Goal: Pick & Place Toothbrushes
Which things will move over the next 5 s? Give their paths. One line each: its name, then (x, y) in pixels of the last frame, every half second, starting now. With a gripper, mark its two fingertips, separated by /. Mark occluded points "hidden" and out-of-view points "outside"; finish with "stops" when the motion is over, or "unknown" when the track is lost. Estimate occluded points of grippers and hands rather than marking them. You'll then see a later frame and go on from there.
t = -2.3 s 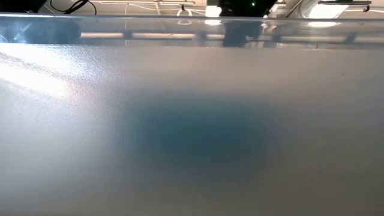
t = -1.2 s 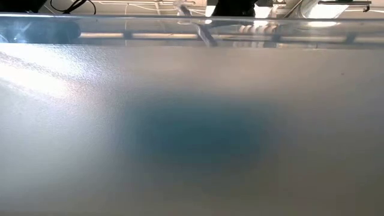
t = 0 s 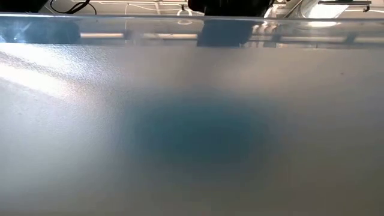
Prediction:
right gripper: (207, 78)/(216, 78) (209, 86)/(218, 86) (216, 96)/(227, 96) (216, 96)/(227, 96) (214, 94)/(235, 94) (215, 89)/(242, 89) (217, 83)/(246, 83) (219, 78)/(250, 78) (221, 78)/(254, 78) (234, 79)/(267, 79) (249, 82)/(282, 82)

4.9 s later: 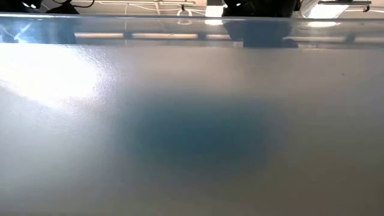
right gripper: (246, 81)/(279, 81) (259, 84)/(293, 84) (272, 87)/(307, 87) (284, 92)/(319, 92) (288, 103)/(324, 103) (288, 110)/(319, 110) (290, 114)/(308, 114) (293, 109)/(302, 109) (287, 98)/(296, 98) (277, 88)/(286, 88) (268, 79)/(275, 79)

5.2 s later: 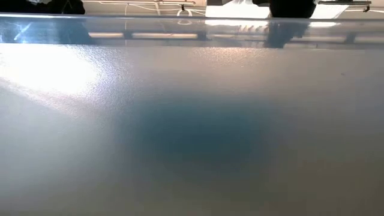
packaged toothbrush: hidden hidden (213, 56) (211, 40) (211, 36) stops
left gripper: (105, 69)/(84, 75) (119, 55)/(102, 66) (136, 43)/(122, 58) (144, 41)/(129, 54) (146, 35)/(128, 50) (163, 25)/(139, 43) (193, 26)/(169, 42) (207, 26)/(188, 39) (208, 25)/(201, 35) (213, 14)/(195, 27) (213, 13)/(201, 23)
right gripper: (264, 75)/(271, 75) (241, 72)/(247, 74) (220, 60)/(223, 64) (211, 44)/(214, 48) stops

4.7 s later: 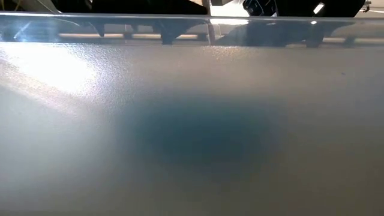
packaged toothbrush: (211, 34) (211, 34) (211, 34) (211, 34) (210, 33) (207, 31) (198, 24) (194, 22) (193, 21) (188, 25) hidden
left gripper: (213, 12)/(195, 25) (214, 14)/(205, 22) (213, 15)/(208, 20) (213, 15)/(209, 20) (211, 19)/(207, 23) (207, 20)/(203, 23) (200, 12)/(194, 15) (198, 17)/(191, 20) (198, 24)/(189, 28) (196, 30)/(186, 33) (197, 52)/(181, 55)
right gripper: (211, 41)/(214, 46) (211, 41)/(214, 46) (211, 41)/(214, 46) (211, 41)/(215, 47) (217, 42)/(226, 52) (226, 44)/(241, 58) (244, 50)/(263, 62) (247, 51)/(267, 63) stops

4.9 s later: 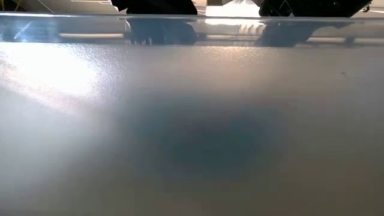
left gripper: (195, 51)/(183, 54) (203, 57)/(171, 60) (202, 57)/(171, 60) (201, 56)/(171, 59) (195, 54)/(165, 58) (182, 53)/(152, 60) (172, 51)/(142, 60) (161, 50)/(134, 60) (155, 45)/(131, 60) (146, 48)/(124, 62) (142, 50)/(120, 63)
right gripper: (247, 51)/(267, 63) (247, 51)/(267, 63) (247, 51)/(267, 63) (247, 51)/(267, 63) (250, 53)/(272, 64) (252, 55)/(277, 66) (247, 51)/(273, 66) (248, 52)/(274, 66) (251, 54)/(276, 66) (251, 54)/(276, 66) (253, 58)/(278, 68)

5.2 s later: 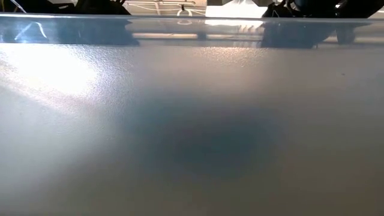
right gripper: (255, 60)/(279, 69) (264, 72)/(291, 75) (274, 77)/(301, 77) (264, 78)/(291, 78) (255, 78)/(282, 78) outside outside outside outside outside outside

